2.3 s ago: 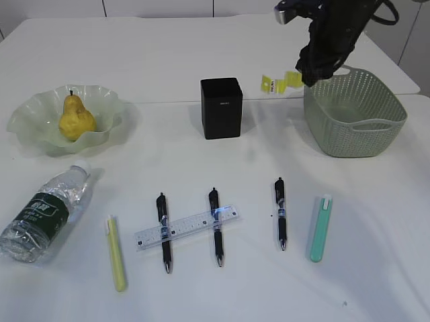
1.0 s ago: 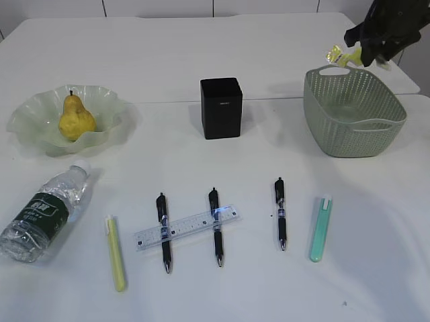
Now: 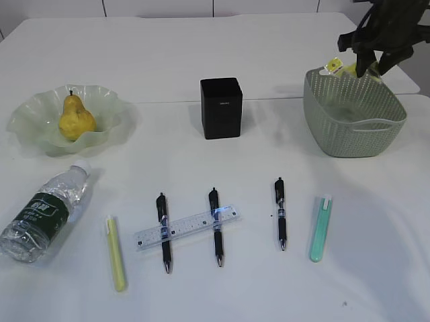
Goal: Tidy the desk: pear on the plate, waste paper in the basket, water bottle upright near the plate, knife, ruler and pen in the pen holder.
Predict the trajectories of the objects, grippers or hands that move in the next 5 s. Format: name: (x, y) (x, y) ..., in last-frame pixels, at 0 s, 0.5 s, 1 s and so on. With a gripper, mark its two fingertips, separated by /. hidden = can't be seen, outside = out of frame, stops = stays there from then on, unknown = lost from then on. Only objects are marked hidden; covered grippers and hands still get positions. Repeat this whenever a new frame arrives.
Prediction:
yellow waste paper strip: (353, 70) (349, 70) (346, 71) (344, 72) hidden hidden hidden hidden hidden hidden hidden
robot's left gripper: outside outside outside outside outside outside outside outside outside outside outside/(7, 115)
robot's right gripper: (361, 73)/(382, 70) (358, 71)/(378, 69) (353, 73)/(373, 72) (351, 72)/(379, 73) (350, 72)/(380, 73) (357, 30)/(389, 32) (382, 23)/(417, 24) (389, 49)/(426, 49) (391, 84)/(428, 85) (398, 92)/outside (394, 93)/outside

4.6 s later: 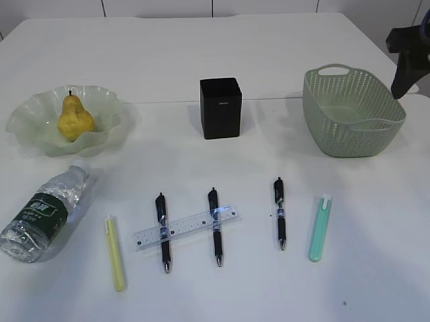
clear water bottle with green label: (46, 213) (46, 213) (46, 213) (46, 213) (46, 213) (45, 212) (44, 212) (43, 211) (41, 213) (41, 208) (48, 186)
robot's left gripper: outside outside/(22, 124) (16, 146)/(47, 152) (31, 162)/(66, 167) (48, 179)/(80, 186) (51, 188)/(82, 197) (50, 191)/(80, 200) (54, 191)/(75, 198) (51, 196)/(70, 202) (51, 197)/(70, 203) (64, 169)/(83, 173)
robot's right gripper: (397, 94)/outside (394, 93)/outside (393, 92)/outside (388, 92)/(425, 95) (390, 87)/(427, 90) (389, 86)/(427, 89) (389, 86)/(427, 89) (389, 86)/(426, 89) (389, 86)/(426, 89) stops

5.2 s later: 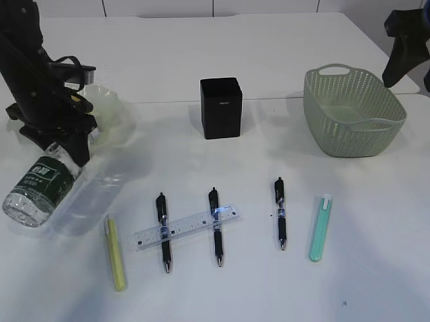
clear water bottle with green label: (48, 176) (37, 148) (27, 127) (23, 131) (18, 135) (12, 117) (4, 111) (8, 120) (24, 132) (35, 140) (41, 144)
robot's left gripper: (60, 157)/(79, 160) (44, 123)/(65, 127) (23, 100)/(47, 104) (8, 103)/(32, 106) (12, 116)/(37, 120) outside/(22, 90) outside/(10, 80) outside/(12, 89) (13, 111)/(38, 114) (31, 124)/(55, 127) (35, 126)/(58, 129)
robot's right gripper: (388, 83)/(425, 86) (388, 83)/(425, 86) (388, 82)/(425, 85) (394, 72)/outside stops

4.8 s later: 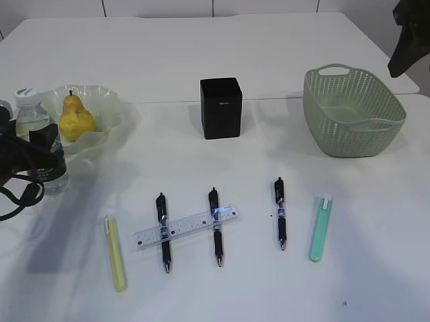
robot's left gripper: (35, 125)/(58, 129) (35, 126)/(59, 129) (35, 125)/(59, 128) (34, 125)/(60, 128) (32, 126)/(61, 128) (31, 127)/(63, 127) (30, 125)/(63, 125) (32, 121)/(66, 123) (20, 112)/(56, 115) outside/(33, 88) outside
robot's right gripper: (394, 72)/outside (394, 72)/outside (394, 72)/outside (394, 72)/outside (395, 52)/outside (395, 52)/outside (395, 52)/outside (395, 52)/outside (395, 51)/outside (394, 51)/outside (387, 50)/(424, 54)

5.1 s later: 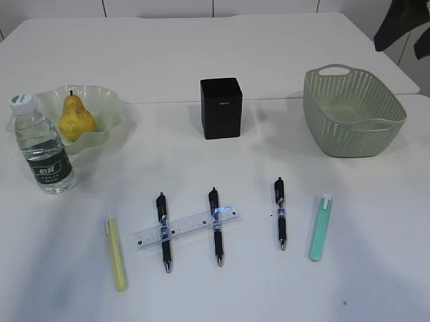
robot's right gripper: (379, 47)/(414, 53) (377, 45)/(412, 54) (377, 81)/(415, 93) (376, 161)/(415, 174) (364, 154)/(402, 171) (320, 165)/(355, 181) (318, 181)/(351, 195) (323, 195)/(357, 207) (313, 200)/(346, 211) (313, 202)/(346, 213) (313, 208)/(346, 219)

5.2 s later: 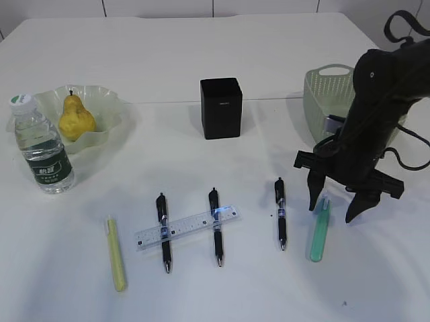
robot's right gripper: (313, 209)/(345, 219) (310, 212)/(342, 223) (309, 213)/(342, 224) (310, 217)/(342, 228) (311, 217)/(343, 228) (311, 218)/(344, 229) (313, 220)/(346, 230) (313, 220)/(346, 230) (314, 220)/(347, 231) (315, 221)/(348, 231) (310, 208)/(342, 217)

